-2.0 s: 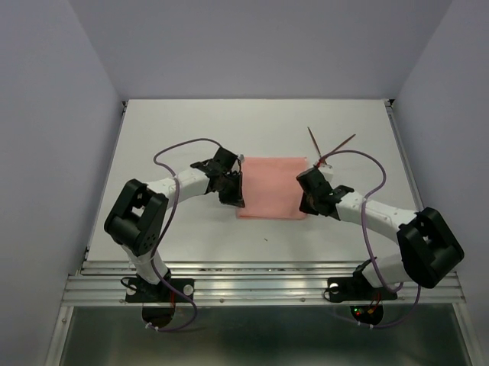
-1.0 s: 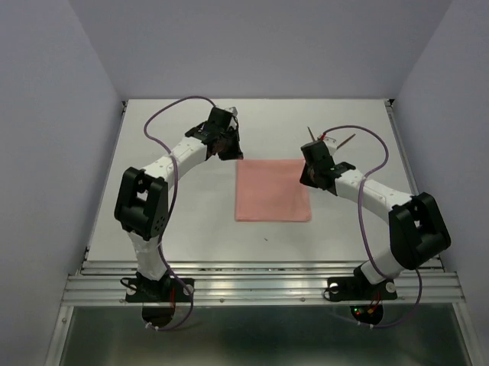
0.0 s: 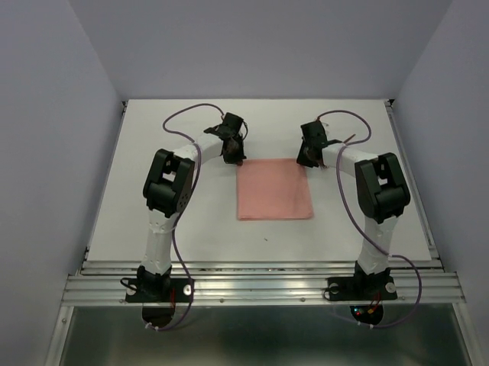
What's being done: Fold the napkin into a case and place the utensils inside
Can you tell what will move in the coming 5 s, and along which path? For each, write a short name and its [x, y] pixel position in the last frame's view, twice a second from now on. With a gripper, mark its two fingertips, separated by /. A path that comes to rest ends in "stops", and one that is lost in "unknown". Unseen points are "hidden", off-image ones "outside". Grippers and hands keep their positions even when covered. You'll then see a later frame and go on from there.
pink napkin: [274, 190] [271, 196] stops
robot's left gripper: [242, 164]/[242, 164] [239, 169]/[239, 169] [234, 168]/[234, 168] [222, 211]/[222, 211] [232, 219]/[232, 219] stops
robot's right gripper: [303, 163]/[303, 163] [309, 166]/[309, 166] [310, 209]/[315, 211] [303, 225]/[308, 228] [305, 226]/[309, 228] [304, 227]/[307, 229] [303, 222]/[306, 224] [302, 227]/[305, 229] [302, 228]/[305, 230] [303, 228]/[303, 228] [300, 225]/[305, 228]

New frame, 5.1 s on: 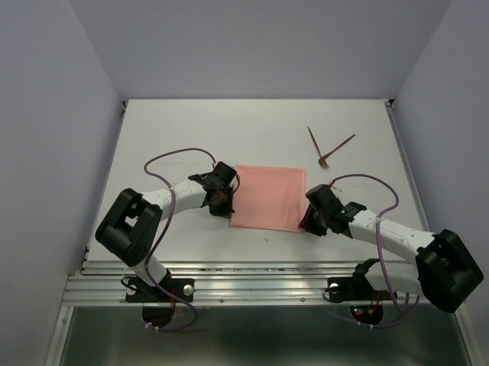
robot's right gripper: [300, 225]/[305, 228] [299, 225]/[302, 227] [302, 227]/[302, 227] [301, 221]/[301, 221] [296, 214]/[296, 214] [280, 194]/[280, 194] [263, 176]/[263, 176] [249, 170]/[249, 170] [244, 167]/[244, 167] stops

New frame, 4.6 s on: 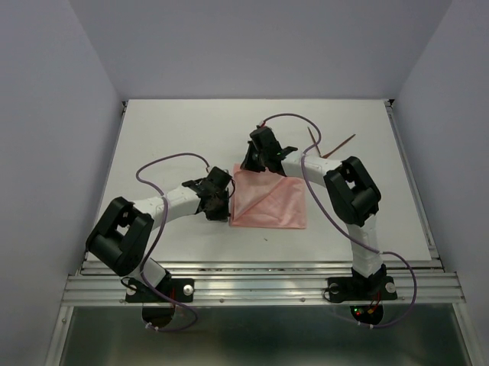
robot's left gripper: [227, 219]/[227, 219] [226, 219]/[226, 219] [224, 215]/[224, 215] [232, 204]/[232, 204] [237, 212]/[237, 212] [238, 212]/[238, 212] [238, 211]/[238, 211] [236, 210]/[236, 210] [236, 210]/[236, 210] [237, 210]/[237, 210] [219, 204]/[219, 204]
robot's right gripper: [242, 166]/[242, 166] [246, 167]/[246, 167] [244, 165]/[252, 167] [268, 162]/[268, 162] [287, 167]/[287, 167] [294, 172]/[294, 172] [297, 171]/[297, 171] [302, 161]/[302, 161] [301, 170]/[301, 170] [297, 162]/[297, 162] [250, 195]/[250, 195]

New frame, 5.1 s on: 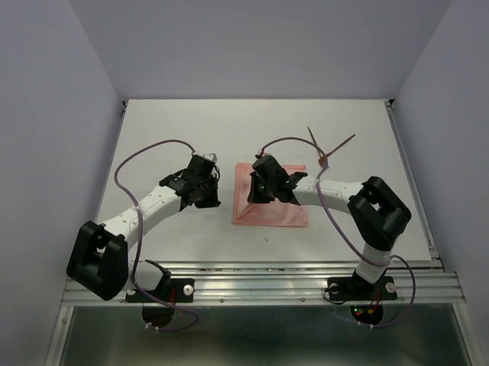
robot's left gripper: [218, 204]/[218, 204] [217, 204]/[217, 204] [216, 203]/[216, 203] [216, 202]/[216, 202] [222, 205]/[238, 204] [228, 215]/[238, 215] [233, 217]/[235, 217] [236, 223]/[240, 222] [222, 209]/[236, 206] [179, 183]/[193, 176] [178, 183]/[192, 175]
robot's right gripper: [249, 199]/[249, 199] [247, 204]/[247, 204] [240, 212]/[240, 212] [244, 198]/[245, 198] [283, 186]/[285, 187] [284, 189]/[285, 189] [286, 193]/[288, 193] [287, 195]/[289, 195] [281, 189]/[292, 190] [231, 204]/[244, 200] [234, 209]/[243, 206]

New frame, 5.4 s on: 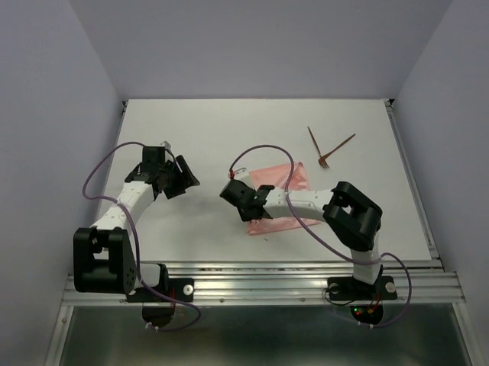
robot's left gripper: [185, 190]/[199, 183] [212, 194]/[228, 185] [229, 194]/[242, 185] [236, 191]/[245, 184] [241, 188]/[241, 188] stops
robot's right gripper: [250, 211]/[250, 211] [254, 213]/[254, 213] [252, 210]/[252, 210] [251, 210]/[251, 210] [247, 212]/[257, 208] [237, 217]/[253, 211] [237, 222]/[248, 217] [244, 219]/[249, 217] stops

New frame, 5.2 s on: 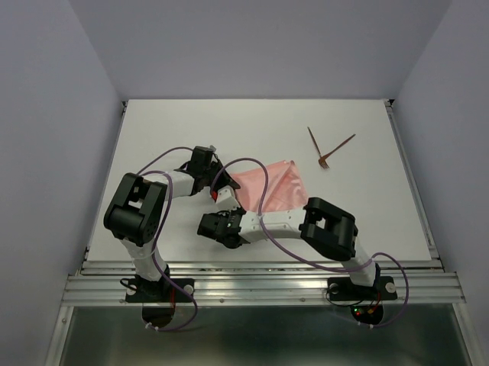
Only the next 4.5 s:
pink napkin: [270, 197] [226, 189] [183, 182] [143, 181] [158, 189] [176, 195] [150, 185] [152, 194] [181, 202] [194, 204]
robot's left gripper: [239, 187]/[239, 187] [228, 179]/[228, 179] [172, 155]/[172, 155] [122, 144]/[122, 144] [157, 158]/[157, 158] [191, 164]/[191, 164] [124, 153]/[124, 153] [121, 156]/[121, 156] [198, 169]/[198, 169] [224, 175]/[224, 175]
robot's right gripper: [247, 217]/[247, 217] [235, 214]/[235, 214] [177, 196]/[177, 196] [133, 194]/[133, 194] [163, 204]/[163, 204] [194, 205]/[194, 205] [140, 199]/[140, 199] [142, 204]/[142, 204] [205, 209]/[205, 209] [227, 212]/[227, 212]

